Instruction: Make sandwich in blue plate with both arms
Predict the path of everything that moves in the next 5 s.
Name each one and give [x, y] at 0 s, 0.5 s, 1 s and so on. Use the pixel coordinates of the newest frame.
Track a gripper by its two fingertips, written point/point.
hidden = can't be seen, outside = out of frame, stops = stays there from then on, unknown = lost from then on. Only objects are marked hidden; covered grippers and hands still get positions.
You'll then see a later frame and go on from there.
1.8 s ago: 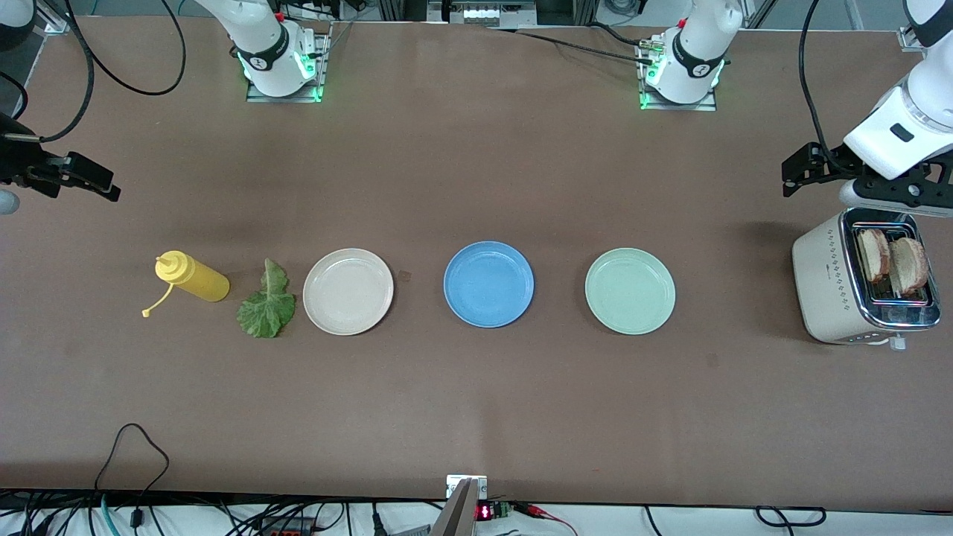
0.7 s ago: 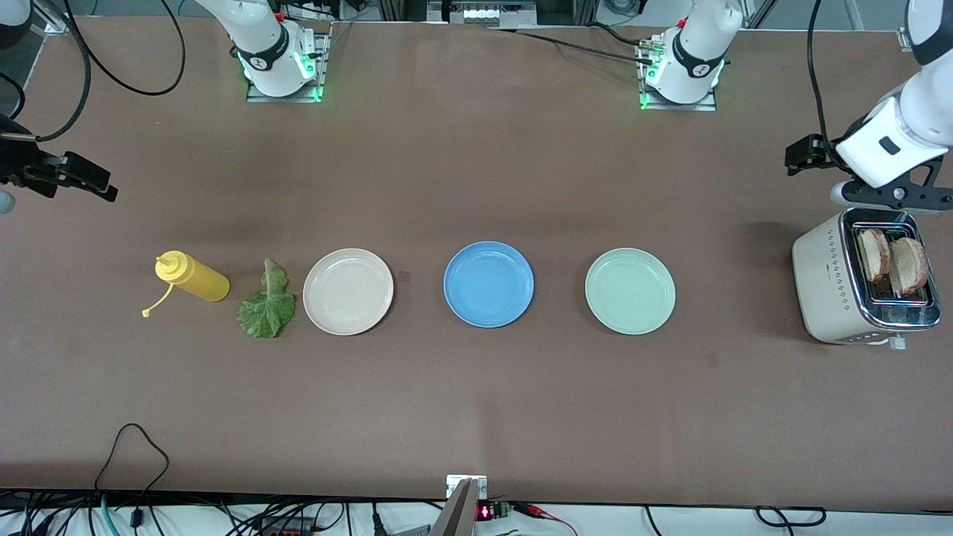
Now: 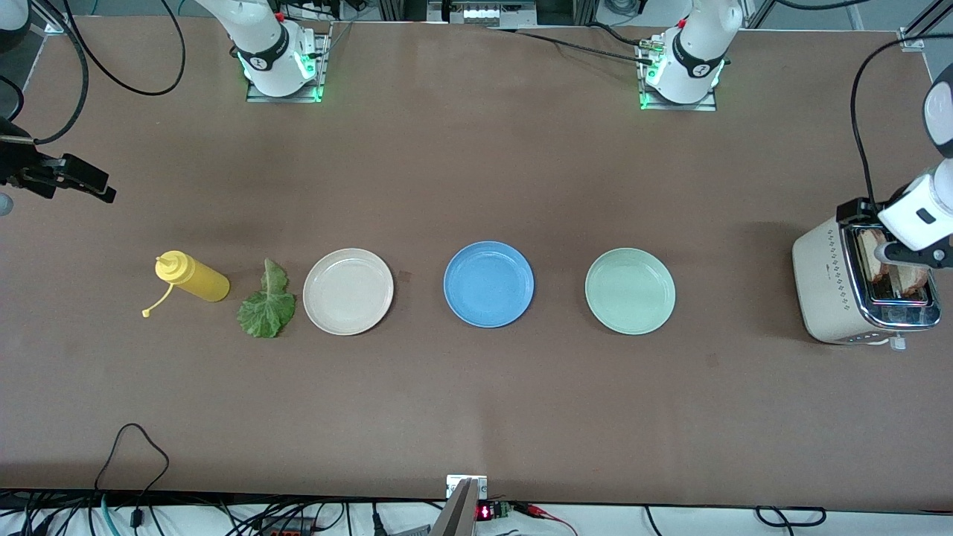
bread slice: [873, 255] [873, 255] [873, 255] [857, 251] [767, 230] [675, 226] [577, 248] [494, 267] [492, 272] [489, 277] [491, 282]
green lettuce leaf: [268, 304] [268, 304] [268, 304] [268, 304] [268, 304] [268, 304] [268, 304] [269, 303] [274, 299] [279, 296] [352, 292]
robot's left gripper: [845, 225]/[904, 231] [856, 247]/[908, 253] [860, 252]/[881, 256] [892, 241]/[897, 242] [823, 216]/[829, 218] [679, 222]/[681, 224] [551, 246]/[553, 247] [506, 263]/[508, 264] [501, 265]/[503, 266] [497, 271]/[505, 276] [570, 268]/[595, 292]
robot's right gripper: [54, 194]/[110, 198] [57, 196]/[112, 200] [60, 197]/[116, 201] [102, 214]/[158, 213] [208, 278]/[257, 274] [223, 312]/[267, 311] [242, 315]/[282, 314] [251, 316]/[286, 316] [266, 319]/[272, 319] [263, 321]/[267, 320] [370, 292]/[373, 290]

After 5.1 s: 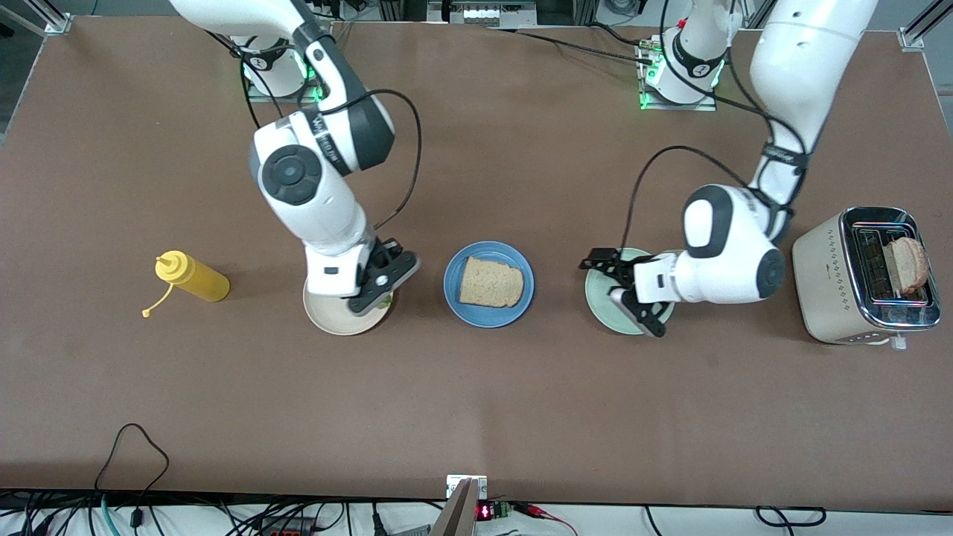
green lettuce leaf: [365, 292] [412, 295] [456, 293] [479, 287] [484, 287] stops
robot's left gripper: [585, 264]/[611, 290] [690, 233]/[727, 260] [746, 207]/[799, 230] [764, 204]/[825, 219] [775, 195]/[835, 207] [778, 186]/[838, 194] [801, 187]/[860, 191] [808, 187]/[868, 190] [813, 178]/[875, 181] [812, 178]/[873, 181] [807, 180]/[867, 184]
robot's right gripper: [381, 290]/[384, 287] [429, 298]/[430, 295] [472, 297]/[473, 294] [497, 289]/[497, 286] [501, 290]/[501, 287] [502, 295]/[504, 277] [501, 302]/[508, 265] [462, 301]/[482, 262] [288, 347]/[332, 311] [161, 350]/[211, 322] [98, 307]/[133, 272]

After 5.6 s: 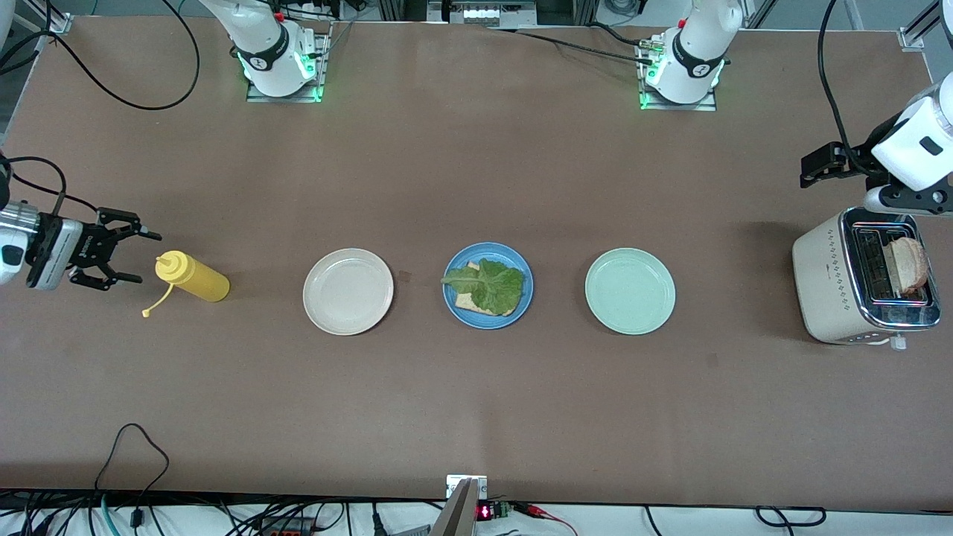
yellow mustard bottle: [194, 275] [194, 275] [194, 275] [194, 275] [194, 275] [194, 275] [194, 276] [195, 282] [225, 293] [298, 303] [354, 300]
robot's left gripper: [804, 183]/[864, 187] [801, 184]/[861, 188] [797, 195]/[856, 199] [797, 207]/[855, 210] [795, 208]/[853, 212] [797, 207]/[854, 211] [795, 202]/[852, 205] [791, 211]/[847, 214] [793, 215]/[849, 218] [792, 223]/[849, 227] [791, 224]/[848, 228]
robot's right gripper: [140, 278]/[158, 240] [150, 279]/[166, 238] [156, 285]/[174, 246] [171, 285]/[188, 247] [182, 291]/[200, 254] [189, 296]/[208, 259] [194, 301]/[214, 264] [205, 296]/[217, 273] [220, 322]/[231, 297] [285, 326]/[292, 305] [358, 316]/[360, 296]

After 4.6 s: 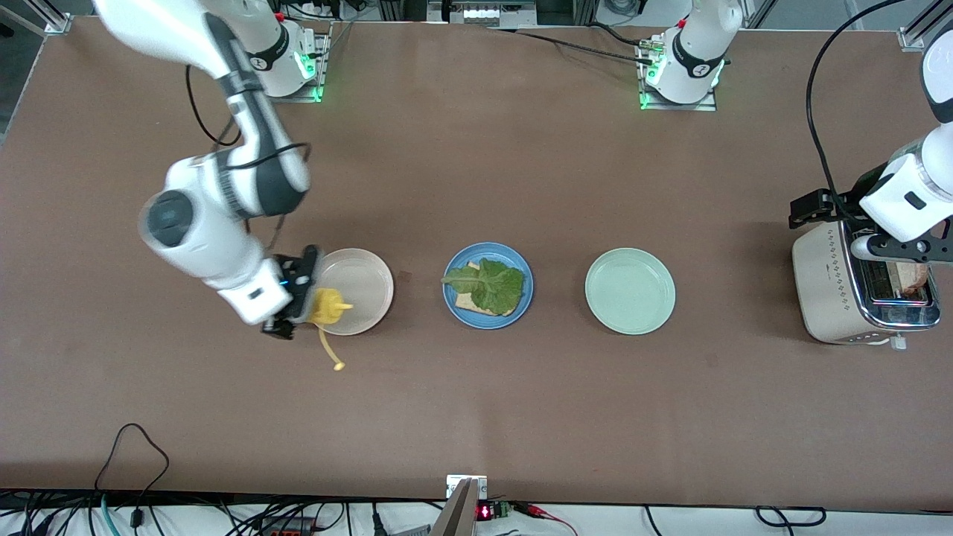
bread slice: [907, 265] [907, 265] [907, 265] [907, 265] [907, 265] [907, 265] [907, 265] [907, 265] [912, 263] [900, 254] [806, 243]
yellow mustard bottle: [316, 305] [365, 299] [407, 296] [420, 293] [422, 290] [400, 300] [327, 320] [219, 321] [167, 301] [159, 281] [167, 275]
robot's left gripper: [792, 223]/[849, 228] [790, 224]/[847, 228] [786, 223]/[843, 228] [785, 225]/[840, 230] [847, 221]/[902, 227] [888, 227]/[946, 234] [915, 253]/outside [902, 262]/[935, 268] [914, 265]/[921, 267] outside [815, 233]/[819, 236]
robot's right gripper: [303, 324]/[309, 303] [371, 317]/[371, 297] [408, 314]/[406, 296] [419, 312]/[415, 295] [422, 308]/[417, 291] [401, 318]/[401, 300] [317, 336]/[325, 315] [222, 341]/[233, 318] [181, 318]/[192, 297] [170, 301]/[184, 283] [188, 295]/[201, 278]

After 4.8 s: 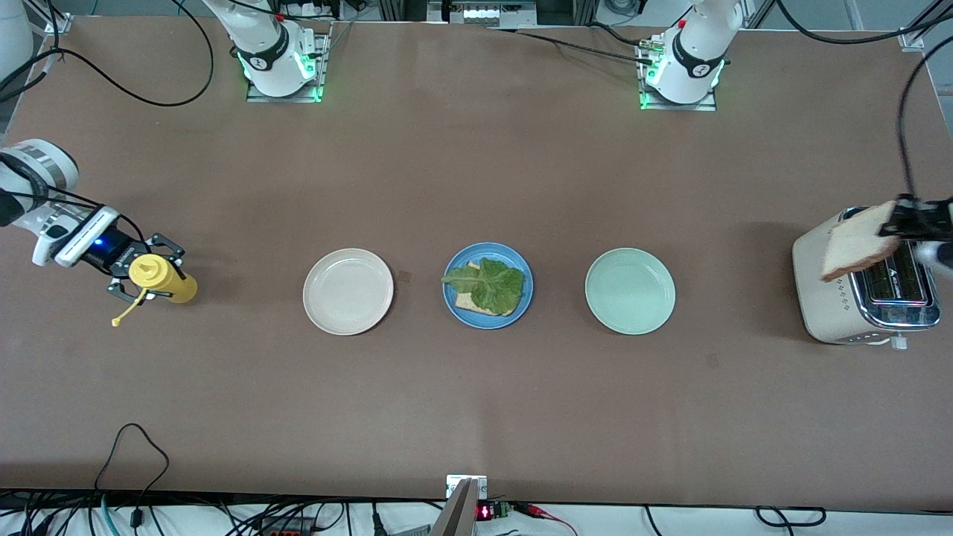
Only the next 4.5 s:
bread slice: [861, 241] [687, 247] [523, 252] [503, 265] [490, 274] stops
yellow mustard bottle: [164, 277] [174, 271] [183, 265] stops
robot's left gripper: [877, 232]/[882, 234] [677, 226]/[680, 229] [535, 252]/[537, 254] [500, 270]/[502, 272] [513, 275]/[519, 282] [569, 281]/[591, 310] [668, 255]/[701, 289] [771, 188]/[823, 218] [822, 194]/[886, 205] [813, 188]/[875, 196]
robot's right gripper: [176, 298]/[190, 281] [202, 287]/[213, 270] [193, 285]/[206, 265] [160, 283]/[182, 244] [122, 268]/[142, 226] [130, 267]/[161, 228] [141, 261]/[189, 243] [37, 241]/[98, 244] [16, 213]/[76, 219] [32, 183]/[90, 187]

